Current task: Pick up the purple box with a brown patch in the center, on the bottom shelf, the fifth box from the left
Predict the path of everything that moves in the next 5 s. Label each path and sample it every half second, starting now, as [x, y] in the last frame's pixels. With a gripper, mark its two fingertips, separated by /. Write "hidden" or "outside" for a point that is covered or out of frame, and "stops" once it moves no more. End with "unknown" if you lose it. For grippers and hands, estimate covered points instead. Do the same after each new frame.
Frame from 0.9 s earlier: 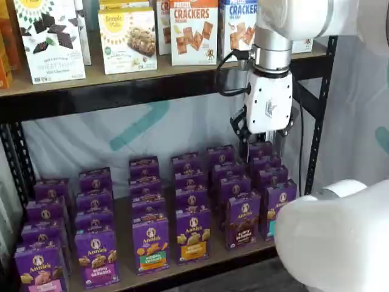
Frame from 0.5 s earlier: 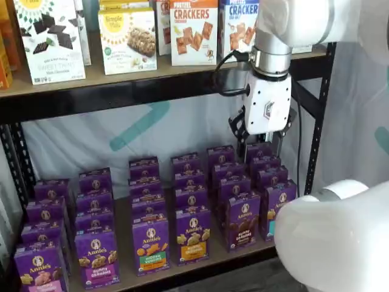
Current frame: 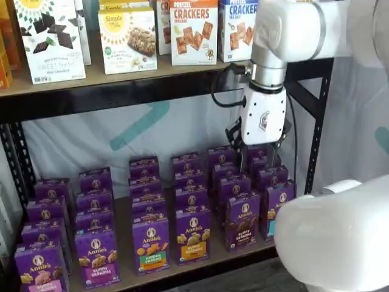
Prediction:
white robot gripper with black fingers: [241, 172]/[273, 168] [238, 181]/[269, 176] [237, 186]/[268, 182] [237, 192]/[266, 187] [236, 197]/[264, 192] [236, 199]/[263, 194] [235, 202]/[263, 197] [235, 205]/[262, 199] [234, 208]/[261, 202] [233, 211]/[259, 205] [232, 213]/[258, 208]

